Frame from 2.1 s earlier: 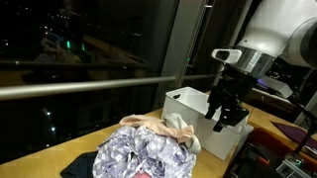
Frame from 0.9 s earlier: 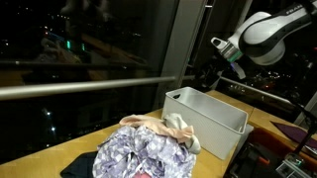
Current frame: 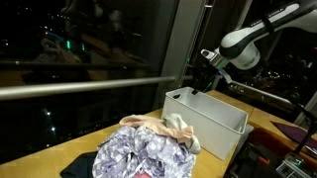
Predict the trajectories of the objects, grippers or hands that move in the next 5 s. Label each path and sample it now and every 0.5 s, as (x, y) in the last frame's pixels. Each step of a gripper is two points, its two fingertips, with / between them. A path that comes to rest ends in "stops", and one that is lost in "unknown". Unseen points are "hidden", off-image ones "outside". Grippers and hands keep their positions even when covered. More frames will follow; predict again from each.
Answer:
white plastic basket: (205, 121) (205, 121) (205, 121) (205, 121) (205, 121) (209, 123) (215, 125) stops
red plush vegetable with green leaves: hidden hidden hidden hidden hidden hidden (195, 104) (196, 87) (189, 88) (181, 114) hidden
gripper: (189, 86)/(193, 94) (187, 96)/(190, 104) (183, 106)/(187, 115) (182, 113)/(186, 122) (181, 117)/(183, 122) (187, 116)/(188, 116) (198, 103)/(198, 104) (207, 76)/(207, 77) (197, 77)/(197, 78) (196, 86)/(199, 92) (206, 83)/(212, 93)

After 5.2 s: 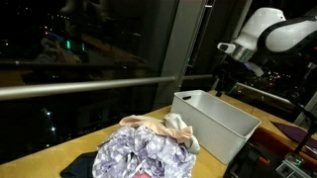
brown plush animal: hidden hidden hidden hidden hidden hidden hidden hidden (200, 94) (189, 126) (190, 134)
gripper: (211, 86)/(217, 96) (205, 105)/(213, 117) (200, 116)/(209, 128) (194, 124)/(203, 136) (193, 128)/(199, 136) (195, 122)/(196, 124) (204, 100)/(204, 100) (207, 76)/(207, 77) (196, 81)/(197, 82) (196, 82)/(202, 91) (196, 80)/(208, 94)

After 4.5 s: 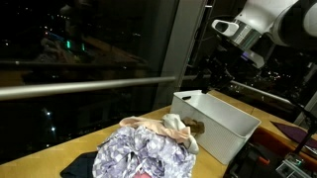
brown plush animal: (188, 128) (190, 135) (190, 135) (190, 135) (190, 135) (190, 136) (191, 139) (192, 140) (193, 140) (193, 140) hidden
purple checkered garment: (144, 155) (144, 155) (144, 155) (144, 155) (144, 155) (144, 155) (147, 152) (151, 149) (157, 145) (167, 138) (193, 117)
peach garment: (157, 129) (157, 129) (157, 129) (157, 129) (157, 129) (155, 130) (156, 131) (160, 130) (164, 129) (164, 129) hidden
small white cloth: (181, 133) (181, 133) (181, 133) (181, 133) (181, 133) (181, 139) (189, 147) (192, 145) (195, 143) (196, 143) hidden
gripper: (196, 82)/(203, 92) (196, 80)/(208, 94) (191, 74)/(204, 89) (187, 77)/(203, 92) (169, 102)/(185, 121) (155, 131)/(167, 152) (164, 143)/(173, 159) (169, 138)/(174, 148) (189, 126)/(190, 127) (204, 103)/(204, 103) (231, 58)/(231, 58)

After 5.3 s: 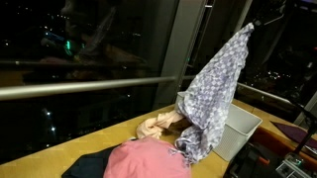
brown plush animal: (186, 131) (191, 138) (195, 146) stops
purple checkered garment: (214, 96) (235, 70) (233, 58) (230, 57) (214, 74) (207, 90) (204, 116) stops
peach garment: (159, 125) (164, 127) (165, 130) stops
gripper: (250, 28)/(250, 28) outside outside outside (239, 18)/(240, 18) (218, 65)/(218, 65) (213, 77)/(215, 79) (206, 71)/(216, 78) (200, 97)/(216, 107) (189, 111)/(205, 123) (179, 124)/(194, 135)

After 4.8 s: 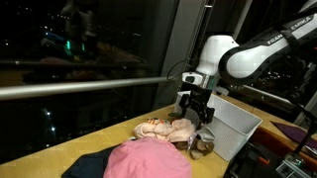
brown plush animal: (195, 147) (196, 147) (194, 144) (188, 131) (202, 102) (224, 72) (253, 58) (254, 53) (255, 49) (255, 51) (250, 66)
purple checkered garment: (204, 116) (204, 118) (204, 118) (204, 115) (207, 110) (214, 104) (234, 101) (235, 100) (237, 99) (238, 101) (239, 111)
peach garment: (165, 130) (162, 131) (158, 129) (153, 123) (165, 108) (182, 90) (207, 73) (210, 72) (214, 70) (215, 72) (214, 81)
small white cloth: (204, 134) (204, 135) (200, 135) (192, 131) (187, 134) (184, 138) stops
gripper: (183, 117)/(198, 129) (176, 136)/(190, 147) (174, 135)/(185, 145) (175, 125)/(179, 129) (189, 96)/(190, 98) (214, 64)/(216, 65) (246, 49)/(248, 50) (254, 40)/(255, 41) (253, 26)/(255, 27) (245, 43)/(247, 44) (241, 58)/(242, 58)

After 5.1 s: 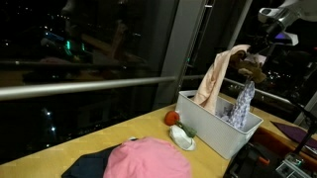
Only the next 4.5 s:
red plush vegetable with green leaves: (178, 123) (178, 123) (178, 123) (178, 123) (178, 123) (178, 123) (178, 123) (177, 123) (173, 120) (176, 104)
brown plush animal: (249, 68) hidden (226, 124) stops
purple checkered garment: (239, 112) (229, 124) stops
peach garment: (214, 83) (213, 116) stops
small white cloth: (182, 138) (182, 138) (182, 138) (182, 138) (182, 138) (182, 138) (182, 138) (182, 138) (176, 137) (169, 136)
gripper: (240, 59)/(241, 60) (234, 62)/(241, 65) (221, 57)/(232, 63) (198, 72)/(211, 82) (181, 88)/(194, 98) (171, 95)/(183, 104) (168, 107)/(180, 115) (167, 114)/(177, 121) (167, 116)/(171, 119) (170, 98)/(172, 99)

